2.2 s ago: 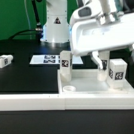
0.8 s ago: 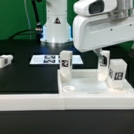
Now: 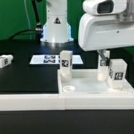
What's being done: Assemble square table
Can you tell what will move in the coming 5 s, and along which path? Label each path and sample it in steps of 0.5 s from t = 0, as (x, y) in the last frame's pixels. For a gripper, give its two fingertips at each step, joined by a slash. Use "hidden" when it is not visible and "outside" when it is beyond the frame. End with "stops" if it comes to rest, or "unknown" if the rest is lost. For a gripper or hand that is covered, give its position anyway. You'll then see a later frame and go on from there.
gripper: (109, 65)/outside (100, 72)/(126, 69) (105, 71)/(121, 70) (108, 71)/(120, 70) (110, 71)/(123, 72) (111, 71)/(123, 73) (115, 71)/(120, 75) (116, 69)/(127, 75) (111, 70)/outside (106, 73)/outside (111, 73)/(125, 73)

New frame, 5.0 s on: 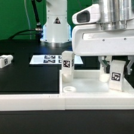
gripper: (111, 73)/(125, 73) (112, 73)/(119, 75) (117, 71)/(124, 75) (112, 69)/outside (106, 74)/outside (111, 74)/(128, 73) (113, 73)/(123, 75) (116, 73)/(121, 76) (108, 71)/(132, 74) (104, 73)/(133, 73) (106, 74)/(133, 72)

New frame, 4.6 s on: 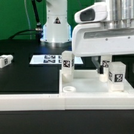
gripper: (104, 73)/(133, 72) (110, 73)/(129, 72) (109, 73)/(121, 74) (112, 71)/(116, 74) (112, 69)/(124, 74) (107, 72)/(130, 74) (106, 73)/outside (112, 72)/(125, 73) (114, 72)/(119, 75) (114, 71)/(120, 75) (107, 71)/(129, 74)

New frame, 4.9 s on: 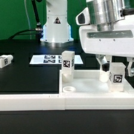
white square tabletop: (92, 84) (92, 84) (91, 84) (89, 83) (85, 82) stops
white table leg: (117, 77) (117, 77) (117, 77) (113, 77) (108, 77) stops
white table leg: (68, 66) (68, 66) (68, 66) (68, 64) stops
gripper: (108, 71)/(128, 74) (105, 71)/outside (110, 74)/(132, 74) (105, 74)/(118, 76) (101, 74)/(114, 76) (93, 60)/(119, 63) (91, 59)/(117, 62) (64, 44)/(90, 43) (53, 41)/(81, 39) (22, 43)/(49, 41) (17, 44)/(42, 42)

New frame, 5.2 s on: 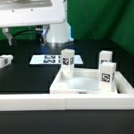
white table leg: (4, 61) (4, 61) (4, 61) (4, 61) (4, 61) (4, 61) (5, 61) (5, 60) (6, 58) (15, 51) (26, 43)
gripper: (13, 46)/(37, 44) (3, 44)/(23, 42) outside/(12, 47) outside/(8, 49) outside/(5, 57) outside/(6, 59) outside/(11, 62) outside/(6, 62) (0, 60)/(7, 60) (17, 44)/(25, 44) (23, 42)/(32, 42)

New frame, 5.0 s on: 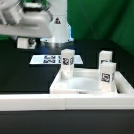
white table leg: (26, 43) (36, 39) (41, 43) (46, 46) (48, 48) (44, 48) (49, 52) (59, 61) (62, 67) (61, 68) (62, 71)
gripper: (23, 42)/(32, 42) (30, 37)/(40, 38) (44, 40)/(55, 41) (52, 38)/(65, 39) (41, 38)/(53, 39) (39, 39)/(51, 40) (40, 43)/(52, 43) (58, 56)/(70, 56) (57, 58)/(69, 58) (55, 59)/(67, 59) (56, 64)/(68, 65)

